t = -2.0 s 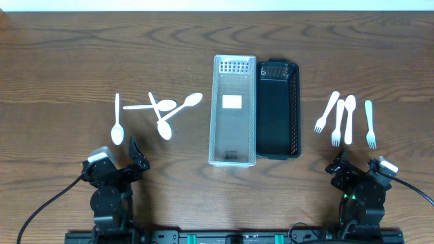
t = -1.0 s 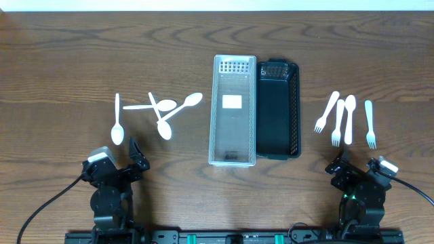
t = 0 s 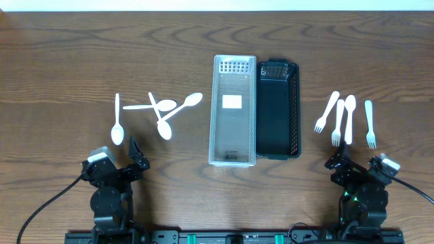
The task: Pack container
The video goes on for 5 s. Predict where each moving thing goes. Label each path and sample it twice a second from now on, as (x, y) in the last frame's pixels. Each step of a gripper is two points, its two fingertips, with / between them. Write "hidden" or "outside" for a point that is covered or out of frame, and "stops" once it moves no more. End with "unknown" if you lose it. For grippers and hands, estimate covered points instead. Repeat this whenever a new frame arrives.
light teal plastic fork: (370, 125) (370, 125) (370, 125) (370, 125) (370, 125) (371, 124) (372, 105) (346, 79) (282, 88) (268, 102) (268, 102)
left gripper: (132, 137)/(138, 151) (142, 137)/(145, 152) (134, 100)/(144, 127) (138, 96)/(147, 122) stops
right gripper: (326, 165)/(344, 143) (315, 163)/(323, 135) (330, 117)/(335, 93) (353, 94)/(362, 70) (360, 110)/(368, 90) (366, 119)/(372, 105) (369, 104)/(373, 95) (343, 82)/(347, 73) (278, 89)/(282, 81) (279, 88)/(281, 66) (340, 99)/(348, 80)

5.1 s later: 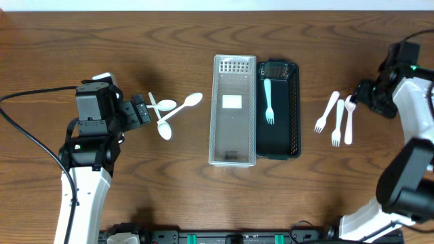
white spoon with wide handle: (349, 119) (349, 119) (349, 119) (351, 121) (306, 73) (277, 118) stops
white plastic fork: (338, 123) (338, 123) (338, 123) (338, 123) (338, 123) (338, 123) (338, 123) (338, 123) (338, 122) (341, 116) (310, 92)
right gripper: (352, 102)/(361, 83) (346, 111)/(353, 94) (345, 115)/(351, 102) (347, 115)/(351, 106) (306, 82)/(307, 72) (270, 106)/(273, 97) (321, 84)/(328, 62) (332, 107)/(340, 89) (332, 114)/(337, 102) (337, 109)/(342, 99) (308, 96)/(311, 86)

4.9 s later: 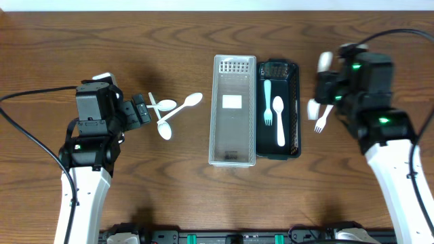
white plastic fork: (319, 86) (275, 115) (271, 126) stops
white plastic fork: (327, 113) (327, 113) (327, 113) (327, 113) (327, 113) (331, 108) (336, 98) (299, 85) (323, 76) stops
right gripper: (317, 91)/(320, 81) (271, 113)/(273, 102) (315, 85)/(323, 62) (325, 97)/(334, 79) (319, 105)/(327, 92) (324, 103)/(330, 94) (328, 96)/(334, 87) (283, 100)/(288, 88) (286, 100)/(290, 80) (336, 85)/(347, 66) (325, 71)/(334, 55)

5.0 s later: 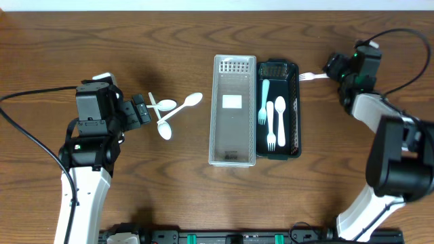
white plastic fork: (323, 76) (323, 76) (322, 83) (321, 89) (321, 92) (321, 92) (320, 93) (317, 96) (317, 96) (317, 96) (323, 101)
right gripper: (325, 71)/(334, 55) (320, 77)/(327, 62) (322, 86)/(328, 72) (323, 95)/(330, 83) (324, 100)/(331, 85) (319, 100)/(323, 84) (316, 105)/(320, 88) (317, 118)/(323, 102) (321, 109)/(324, 89) (319, 112)/(316, 93) (321, 115)/(320, 99)

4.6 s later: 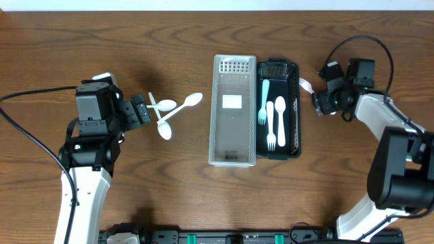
white plastic fork: (317, 96) (324, 102) (332, 108) (328, 100) (317, 83) (316, 76) (317, 75) (317, 75) hidden hidden (325, 87)
right gripper: (319, 114)/(315, 95) (322, 115)/(321, 100) (325, 116)/(328, 104) (319, 111)/(322, 100) (306, 101)/(308, 89) (318, 88)/(325, 70) (310, 84)/(319, 67) (308, 88)/(316, 75) (314, 94)/(320, 84) (316, 98)/(322, 87) (318, 102)/(323, 91)

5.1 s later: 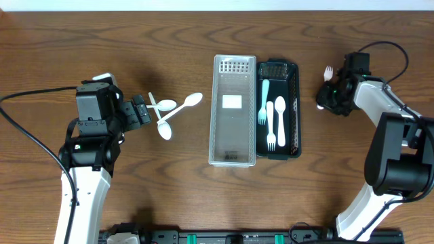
white plastic fork: (325, 87) (334, 93) (345, 86) (323, 74) (287, 91) (269, 113) stops
white spoon with thin handle: (117, 121) (117, 121) (117, 121) (117, 121) (117, 121) (117, 121) hidden (117, 121) (117, 121) (118, 121) (136, 117)
left gripper: (138, 96)/(147, 122) (138, 96)/(147, 122) (138, 96)/(147, 122) (138, 96)/(147, 122) (138, 96)/(147, 122) (138, 95)/(148, 121) (138, 95)/(148, 118) (130, 97)/(137, 118) (120, 103)/(124, 123) (122, 109)/(124, 123) (139, 110)/(140, 119)
right gripper: (318, 103)/(323, 91) (323, 107)/(328, 96) (330, 102)/(335, 91) (313, 98)/(316, 87) (295, 99)/(297, 82) (313, 97)/(321, 75) (336, 96)/(350, 74) (334, 98)/(348, 75) stops

